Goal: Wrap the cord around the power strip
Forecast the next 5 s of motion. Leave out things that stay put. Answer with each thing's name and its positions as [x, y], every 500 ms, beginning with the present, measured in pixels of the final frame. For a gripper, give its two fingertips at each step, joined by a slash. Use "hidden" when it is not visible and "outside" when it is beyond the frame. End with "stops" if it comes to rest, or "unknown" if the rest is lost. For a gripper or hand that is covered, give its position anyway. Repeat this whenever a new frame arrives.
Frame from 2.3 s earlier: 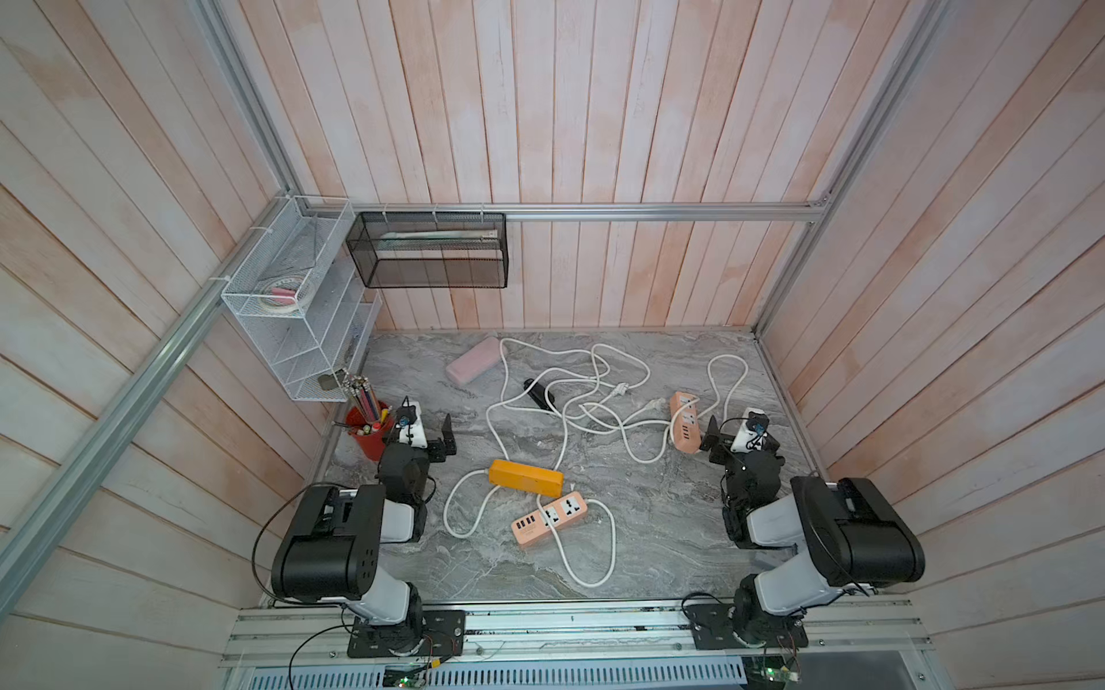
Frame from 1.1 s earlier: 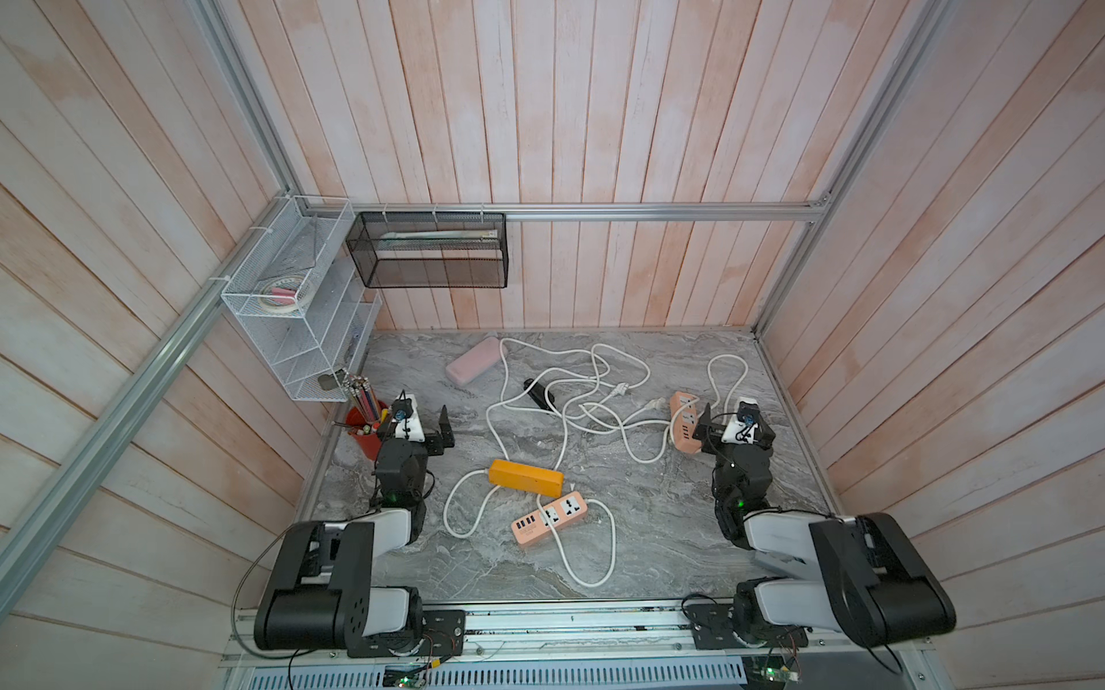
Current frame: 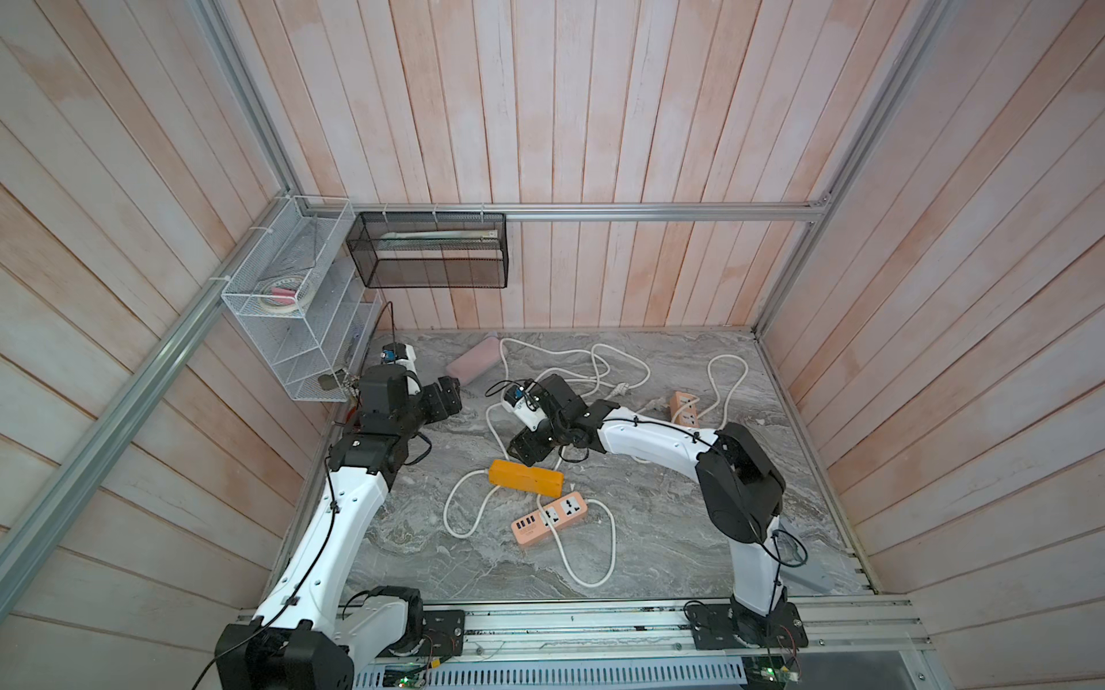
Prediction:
orange power strip: [527, 478] [525, 478] [526, 478] [543, 452] [582, 403] [601, 413] [596, 412] [593, 410] stops
white cord of orange strip: [527, 414] [527, 414] [527, 415] [536, 402] [557, 375] [563, 370] [563, 371] [564, 374] [566, 377] [566, 378] [566, 369]
robot's left gripper: [418, 393]/[457, 382] [414, 394]/[453, 383] [413, 394]/[452, 383] [407, 384]/[446, 374] [497, 391]/[534, 396] [566, 421]/[602, 452] [573, 419]/[594, 443] [578, 418]/[587, 426] [575, 415]/[588, 420] [577, 419]/[591, 423] [562, 420]/[590, 431]
robot's right gripper: [509, 452]/[529, 431] [492, 470]/[509, 446] [497, 486]/[514, 462] [505, 476]/[512, 466] [596, 370]/[607, 374] [599, 393]/[607, 402] [589, 395]/[597, 405] [599, 388]/[612, 412] [612, 382]/[617, 413] [609, 382]/[611, 402] [601, 359]/[611, 374]

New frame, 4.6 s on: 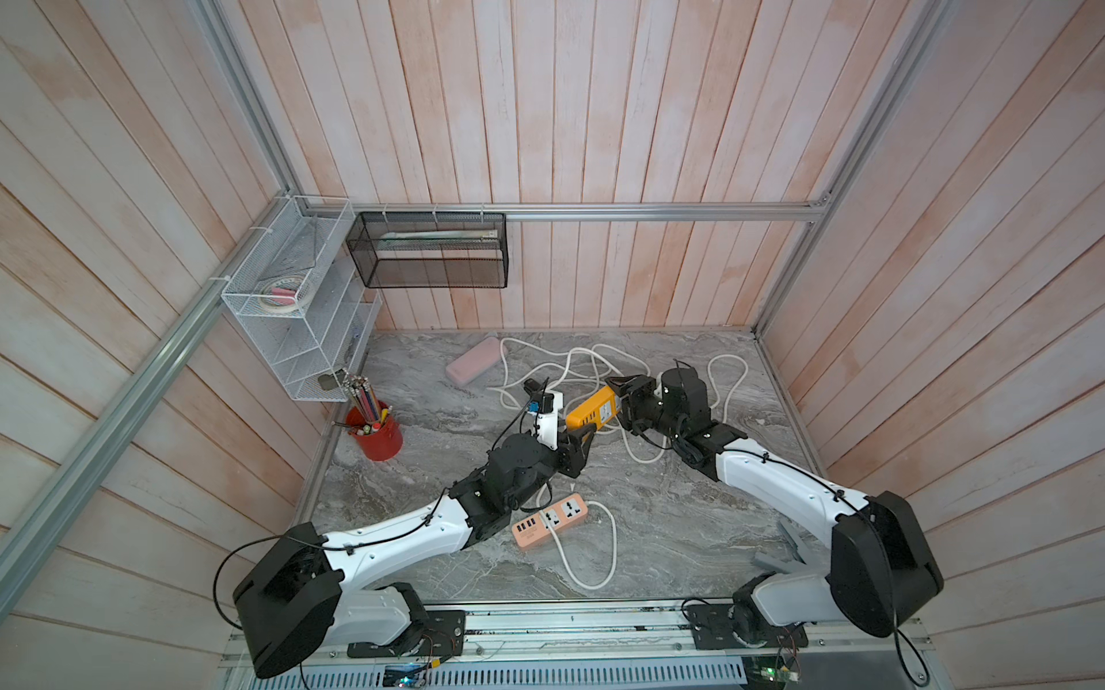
orange power strip: [591, 411] [589, 402] [585, 401] [584, 370] [589, 295] [595, 297] [593, 295] [556, 281] [531, 290] [553, 359] [581, 373]
white cord of orange strip: [566, 378] [566, 366] [564, 365] [563, 359] [565, 345] [567, 346] [568, 348] [567, 353] [565, 361] [573, 371] [586, 370]
robot's left gripper: [575, 420]/[595, 426] [562, 420]/[588, 431] [570, 429]/[587, 436] [568, 410]/[579, 413] [581, 328]/[592, 332] [592, 331]/[604, 335] [591, 331]/[604, 335] [560, 318]/[572, 320] [503, 316]/[516, 322] [526, 380]/[533, 391] [561, 383]/[564, 398]
robot's right gripper: [609, 379]/[611, 399] [596, 360]/[608, 373] [578, 366]/[594, 375] [608, 340]/[623, 352] [607, 354]/[630, 357] [558, 353]/[582, 347] [542, 342]/[562, 337] [563, 363]/[565, 362] [587, 381]/[589, 379] [596, 335]/[598, 333] [605, 313]/[606, 311]

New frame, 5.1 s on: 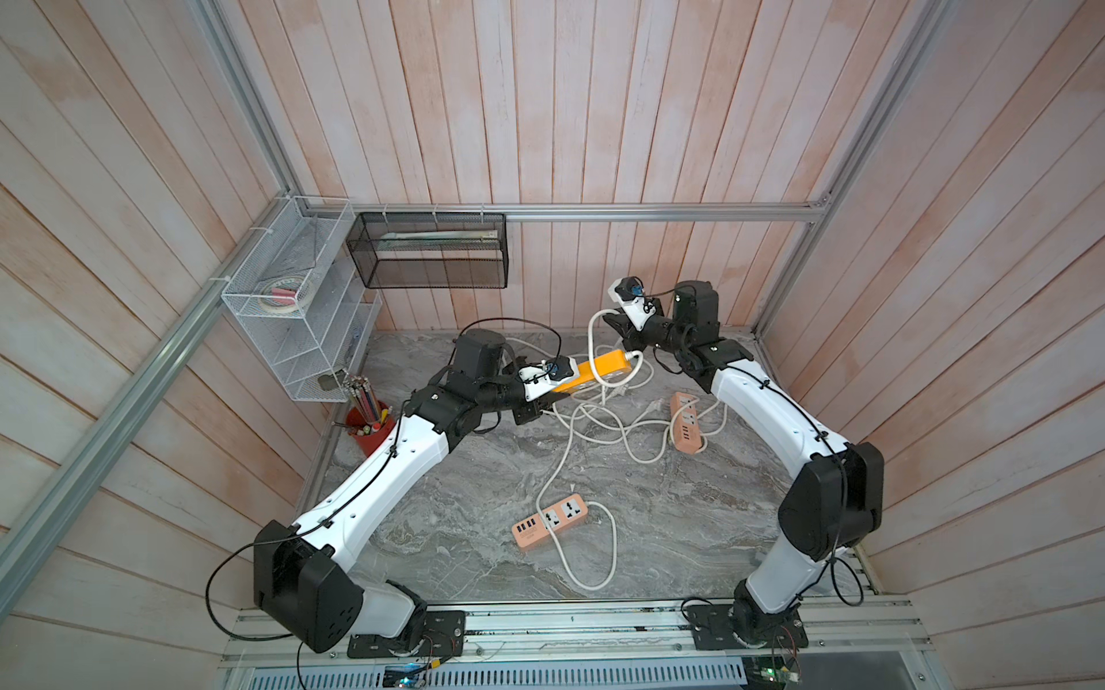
orange power strip: [587, 373] [578, 332] [549, 295] [540, 336] [577, 378] [584, 356] [592, 335] [529, 293] [551, 352] [575, 375] [601, 378]
white cord of orange strip: [589, 369] [582, 358] [568, 348] [568, 371] [592, 374] [595, 367] [597, 359] [560, 344] [572, 378] [592, 375] [610, 376]
robot's left gripper: [563, 378]/[568, 393] [570, 344]/[578, 359] [530, 318]/[541, 327] [514, 358]/[523, 367] [553, 393]/[558, 406] [580, 396]/[584, 410] [572, 355]/[579, 367] [512, 315]/[524, 320] [525, 370]/[534, 379] [550, 387]/[555, 400] [580, 389]/[583, 404]
robot's right gripper: [603, 318]/[606, 315] [586, 344]/[602, 335] [594, 364]/[596, 363] [593, 365]/[595, 363] [591, 315]/[592, 313] [601, 334]/[613, 325] [582, 339]/[589, 336] [575, 376]/[577, 374] [580, 348]/[581, 346] [574, 316]/[576, 312] [593, 316]/[607, 305]

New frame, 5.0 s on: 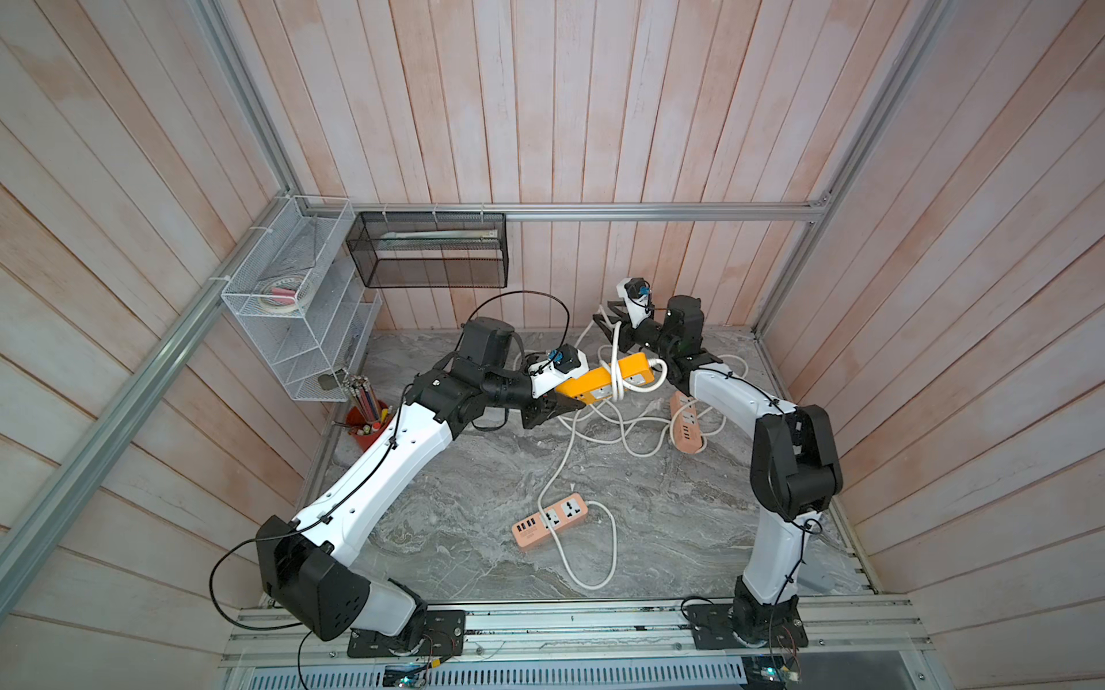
orange power strip: [601, 378] [606, 350] [533, 279] [550, 332] [578, 371] [603, 385] [610, 362] [602, 334] [526, 273] [549, 336] [582, 369]
white cord of orange strip: [610, 376] [613, 364] [558, 336] [576, 367] [597, 369] [613, 373] [616, 364] [609, 347] [556, 327] [578, 364] [599, 369]
robot's left gripper: [580, 389]/[583, 404] [583, 367]/[589, 381] [521, 303]/[531, 310] [506, 342]/[516, 350] [556, 382]/[561, 395] [582, 398]/[584, 412] [588, 379]/[591, 393] [586, 355]/[593, 368] [505, 293]/[517, 300] [511, 345]/[521, 354] [553, 379]/[559, 393]
robot's right gripper: [593, 316]/[607, 305] [588, 296]/[603, 292] [564, 355]/[565, 354] [587, 364]/[588, 362] [603, 284]/[605, 282] [586, 305]/[593, 296] [562, 308]/[576, 300] [569, 296]/[573, 295] [586, 357]/[588, 356] [602, 340]/[604, 338] [592, 292]/[593, 289]

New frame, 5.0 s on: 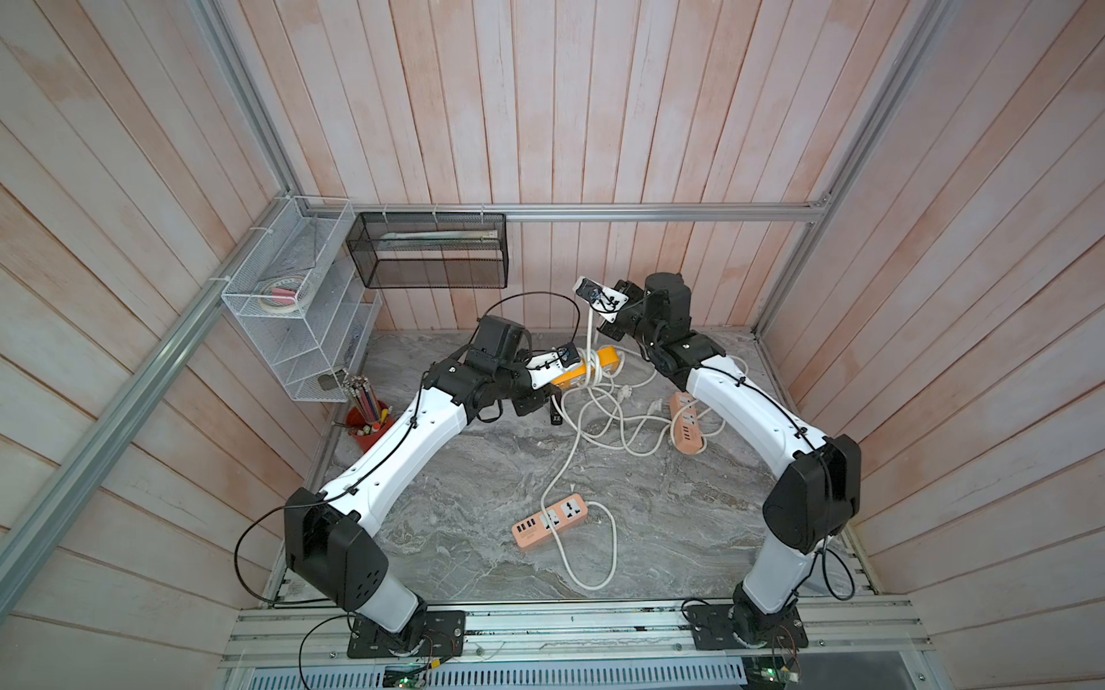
orange power strip: [582, 369] [604, 381] [611, 371] [573, 336] [534, 302] [552, 354] [596, 394] [610, 398] [601, 358] [533, 301] [527, 311]
white cord of orange strip: [599, 369] [616, 371] [623, 362] [596, 347] [568, 331] [577, 366] [613, 377] [625, 384] [618, 357] [560, 319] [555, 330]
robot's left gripper: [553, 379]/[559, 393] [579, 388]/[582, 404] [586, 380]/[590, 395] [562, 329]/[570, 340] [514, 313]/[525, 319] [529, 370]/[537, 380] [572, 398]/[576, 411] [585, 408]/[587, 423] [588, 378]/[593, 392] [516, 319]/[527, 326] [501, 329]/[512, 336]
robot's right gripper: [592, 292]/[593, 289] [594, 297]/[601, 289] [577, 297]/[591, 292] [570, 344]/[572, 343] [579, 377]/[580, 376] [596, 337]/[598, 335] [596, 312]/[600, 306] [587, 315]/[601, 305] [560, 336]/[565, 333] [562, 375]/[563, 374] [567, 352]/[569, 350]

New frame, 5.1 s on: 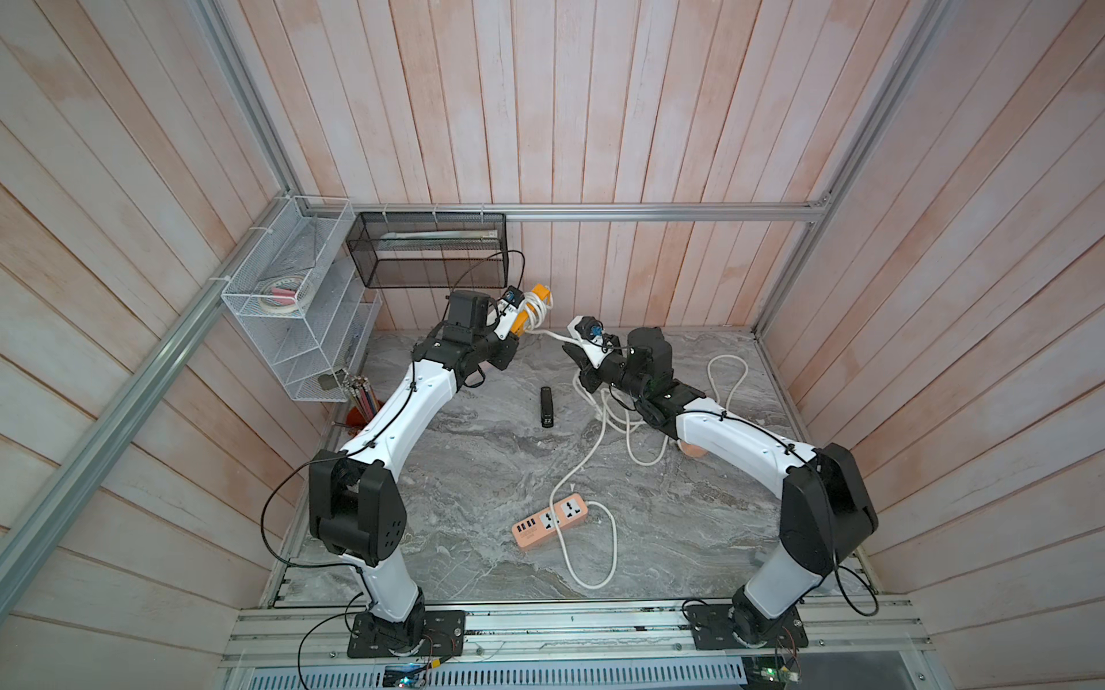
orange power strip: [528, 314] [537, 321] [574, 367] [601, 390] [607, 372] [606, 356] [578, 325] [555, 313] [559, 346] [563, 379] [547, 414]
white cord of orange strip: [556, 333] [570, 335] [594, 359] [615, 377] [618, 364] [617, 352] [590, 329] [569, 321] [573, 348] [576, 374] [565, 405]
robot's left gripper: [503, 332]/[514, 339] [512, 340]/[523, 349] [565, 382]/[570, 394] [578, 401]/[580, 414] [584, 384]/[587, 397] [584, 370]/[588, 383] [561, 343]/[569, 353] [513, 320]/[524, 327] [525, 376]/[533, 386] [539, 392]/[545, 405] [526, 428]/[532, 439]
robot's right gripper: [564, 345]/[565, 343] [567, 313]/[568, 311] [580, 299]/[582, 297] [591, 323]/[597, 312] [581, 335]/[589, 324] [584, 350]/[592, 342] [589, 355]/[590, 353] [574, 391]/[575, 389] [586, 353]/[588, 350] [565, 341]/[566, 338] [565, 383]/[565, 373]

